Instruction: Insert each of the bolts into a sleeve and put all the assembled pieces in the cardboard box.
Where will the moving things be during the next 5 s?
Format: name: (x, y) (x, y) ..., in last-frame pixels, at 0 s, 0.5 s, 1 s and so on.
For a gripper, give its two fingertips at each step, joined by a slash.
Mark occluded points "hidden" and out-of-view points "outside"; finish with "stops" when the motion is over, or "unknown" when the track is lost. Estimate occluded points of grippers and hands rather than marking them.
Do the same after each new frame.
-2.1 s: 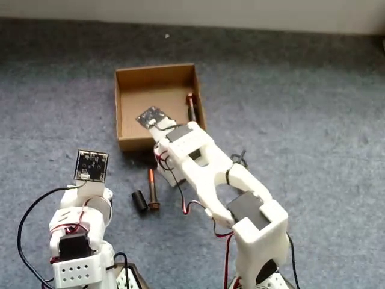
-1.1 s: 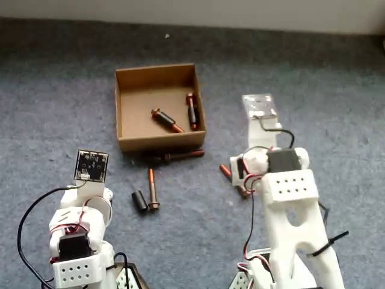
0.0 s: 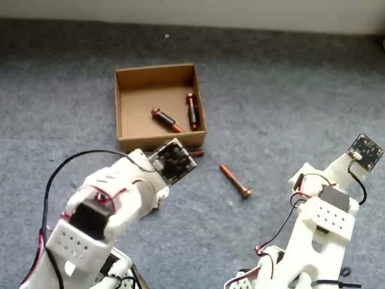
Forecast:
copper flange bolt: (235, 181) (235, 181) (235, 181) (237, 180) hidden hidden hidden hidden hidden hidden (138, 154)
black sleeve: hidden hidden hidden hidden hidden hidden hidden hidden hidden (286, 149) (245, 158)
left gripper: (144, 175)/(160, 195) (183, 155)/(191, 182) (215, 162)/(218, 183) (234, 167)/(235, 186) (242, 175)/(240, 191) (244, 183)/(240, 196) (244, 187)/(240, 198) (240, 182)/(239, 192) (219, 167)/(222, 178) (170, 149)/(178, 157) (136, 144)/(147, 149)
right gripper: (301, 179)/(311, 187) (312, 182)/(321, 192) (326, 188)/(333, 199) (331, 190)/(337, 201) (331, 190)/(337, 201) (331, 190)/(337, 201) (331, 190)/(337, 201) (331, 190)/(337, 201) (324, 185)/(332, 196) (294, 161)/(306, 170) (236, 158)/(252, 160)

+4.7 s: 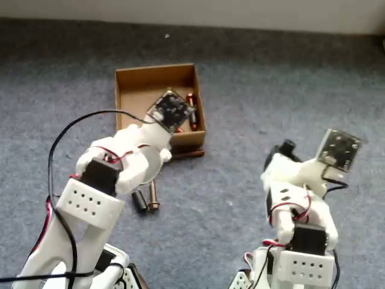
copper flange bolt: hidden (138, 154) (135, 143) (149, 141) (155, 142) (162, 145) (165, 149) (168, 155) (176, 161) (189, 150) (203, 135)
black sleeve: (286, 149) (218, 165) (191, 167) (173, 162) (169, 164) (169, 166) (169, 166) (170, 166) (176, 163) (188, 150) (202, 135)
left gripper: (146, 141)/(156, 149) (129, 146)/(141, 150) (125, 135)/(138, 136) (138, 132)/(153, 133) (143, 132)/(158, 134) (149, 135)/(164, 138) (152, 139)/(167, 143) (156, 144)/(174, 148) (141, 148)/(166, 157) (124, 161)/(147, 170) (109, 178)/(128, 183)
right gripper: (277, 147)/(292, 155) (209, 166)/(226, 164) (183, 169)/(199, 163) (166, 167)/(180, 156) (162, 169)/(176, 157) (161, 171)/(175, 158) (161, 171)/(174, 158) (163, 171)/(177, 158) (168, 167)/(183, 155) (180, 153)/(195, 144) (193, 136)/(210, 131)

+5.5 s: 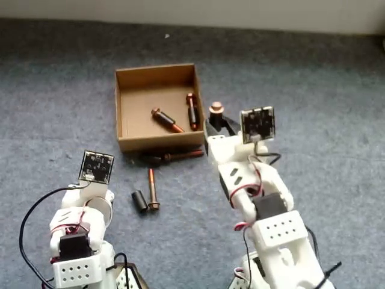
copper flange bolt: (217, 119) (190, 98) (183, 112) stops
black sleeve: (216, 119) (189, 97) (182, 110) (182, 111) stops
left gripper: (93, 194)/(108, 196) (93, 194)/(108, 196) (93, 194)/(108, 196) (90, 194)/(105, 195) (87, 193)/(101, 195) (84, 193)/(99, 194) (85, 193)/(100, 194) stops
right gripper: (207, 120)/(224, 117) (182, 98)/(197, 95) (173, 109)/(189, 104) (163, 129)/(178, 122) (153, 149)/(166, 139) (148, 166)/(159, 154) (160, 168)/(171, 159) (173, 171)/(184, 163) (185, 181)/(196, 174) (198, 196)/(209, 189) (210, 206)/(221, 200)

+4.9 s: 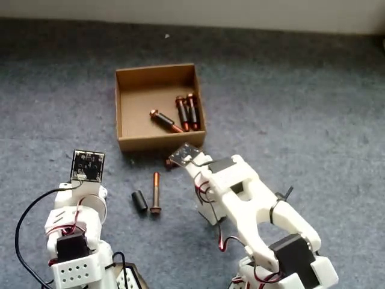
copper flange bolt: (156, 193) (156, 193) (156, 193) (156, 193) (156, 193) (158, 193) (161, 193) (166, 194) (170, 195) hidden hidden
black sleeve: hidden hidden (241, 180) (246, 180) (252, 178) (260, 176) (270, 172) (273, 172) (273, 172) (273, 172) (270, 171)
left gripper: (86, 192)/(101, 193) (90, 188)/(105, 192) (94, 184)/(110, 191) (117, 178)/(131, 192) (140, 176)/(147, 199) (151, 181)/(150, 205) (158, 188)/(153, 210) (167, 194)/(161, 210) (176, 197)/(171, 209) (181, 189)/(178, 201) (174, 164)/(176, 175)
right gripper: (208, 208)/(218, 202) (219, 198)/(231, 193) (230, 187)/(243, 184) (239, 181)/(253, 181) (244, 179)/(258, 180) (252, 176)/(266, 178) (263, 172)/(277, 175) (265, 172)/(279, 175) (265, 172)/(279, 175) (266, 171)/(280, 175) (262, 171)/(276, 174)

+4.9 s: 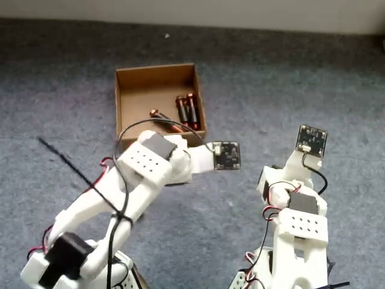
copper flange bolt: hidden hidden hidden (146, 136) (153, 144) (159, 149) (167, 156) (173, 167) (188, 165) (204, 154) (200, 141)
black sleeve: (275, 172) (248, 170) (228, 167) (206, 166) (175, 174) (168, 174) (169, 174) (174, 172) (187, 164) (202, 153) (199, 140)
left gripper: (180, 169)/(181, 180) (146, 147)/(155, 155) (141, 136)/(153, 141) (138, 129)/(152, 130) (142, 134)/(159, 135) (147, 138)/(164, 139) (155, 144)/(172, 148) (159, 155)/(177, 163) (146, 159)/(172, 176) (102, 173)/(124, 178) (89, 191)/(106, 193)
right gripper: (268, 171)/(282, 175) (241, 171)/(256, 172) (220, 168)/(235, 167) (197, 168)/(213, 164) (167, 178)/(181, 167) (162, 179)/(174, 165) (163, 179)/(176, 165) (168, 177)/(181, 164) (179, 166)/(194, 155) (192, 150)/(211, 148) (189, 137)/(208, 134)

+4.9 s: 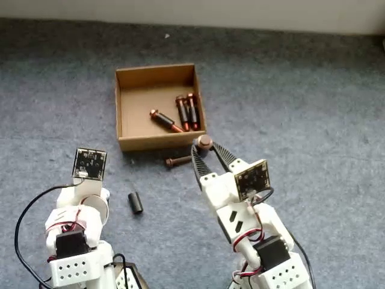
copper flange bolt: (205, 151) (182, 102) (172, 113) (171, 120) stops
black sleeve: (203, 150) (182, 101) (171, 111) (168, 117) stops
bolt with black sleeve: (166, 122) (166, 122) (166, 122) (161, 128) (160, 128) hidden (160, 128) stops
left gripper: (89, 191)/(106, 193) (89, 191)/(106, 192) (89, 191)/(106, 192) (89, 191)/(106, 192) (81, 193)/(97, 193) (66, 195)/(82, 193) (60, 196)/(76, 193) (60, 196)/(76, 193) (61, 196)/(77, 193) (67, 194)/(84, 192) (81, 189)/(97, 191)
right gripper: (194, 146)/(212, 143) (172, 101)/(189, 98) (163, 113)/(179, 107) (164, 119)/(182, 110) (173, 119)/(191, 111) (166, 168)/(185, 158) (145, 200)/(163, 188) (134, 206)/(151, 194) (129, 207)/(143, 197) (148, 197)/(161, 191) (193, 181)/(206, 178)

